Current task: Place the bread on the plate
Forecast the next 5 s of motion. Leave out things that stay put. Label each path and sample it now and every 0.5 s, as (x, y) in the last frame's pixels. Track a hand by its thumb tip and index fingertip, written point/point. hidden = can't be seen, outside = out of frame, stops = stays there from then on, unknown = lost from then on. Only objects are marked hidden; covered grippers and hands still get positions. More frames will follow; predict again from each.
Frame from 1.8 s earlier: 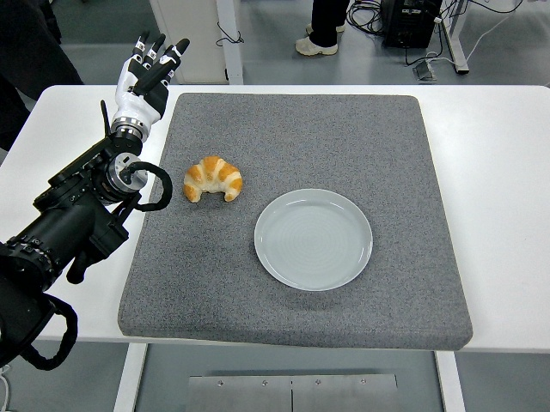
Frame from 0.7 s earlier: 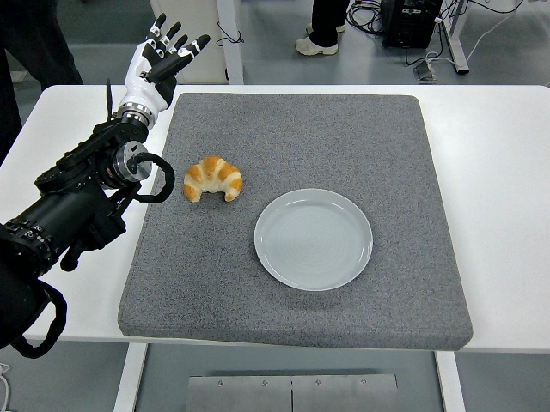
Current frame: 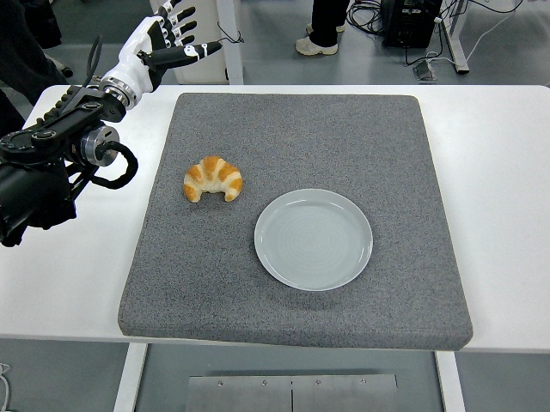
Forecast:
croissant: (213, 178) (213, 178) (213, 178) (213, 178) (213, 178) (213, 178) (213, 178) (213, 178) (210, 176) (209, 138) (209, 73)
black and white robot hand: (220, 45)/(193, 9) (227, 78)/(214, 27) (227, 126)/(234, 68) (218, 163)/(242, 99) (212, 178)/(241, 113) (209, 190)/(238, 124) (215, 196)/(244, 130) (220, 195)/(246, 143) (217, 192)/(237, 161) (217, 153)/(235, 126) (218, 88)/(237, 58)

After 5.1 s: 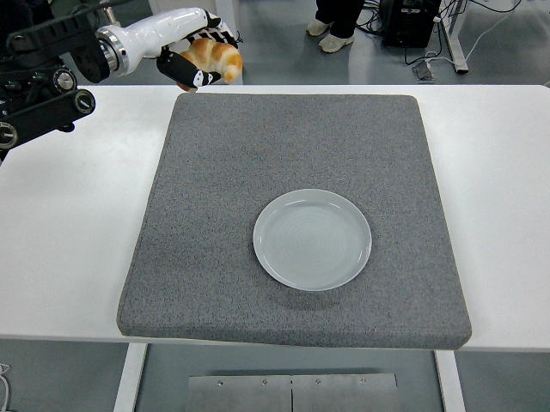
croissant: (209, 62) (231, 35) (303, 87) (333, 136) (328, 180) (315, 215) (311, 237) (307, 241) stops
black and white robot hand: (218, 76)/(237, 45) (242, 50)/(262, 17) (311, 105)/(340, 73) (339, 154)/(372, 127) (332, 196)/(366, 176) (320, 228)/(352, 212) (314, 250)/(346, 235) (311, 254)/(341, 238) (308, 260)/(355, 229) (321, 239)/(377, 177) (330, 171)/(356, 98)

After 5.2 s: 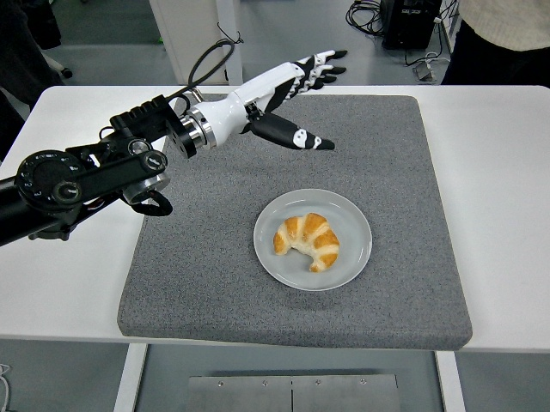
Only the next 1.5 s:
black and white robot hand: (333, 146)/(345, 70) (292, 89)/(276, 33) (263, 69)/(234, 36) (242, 70)/(210, 46)

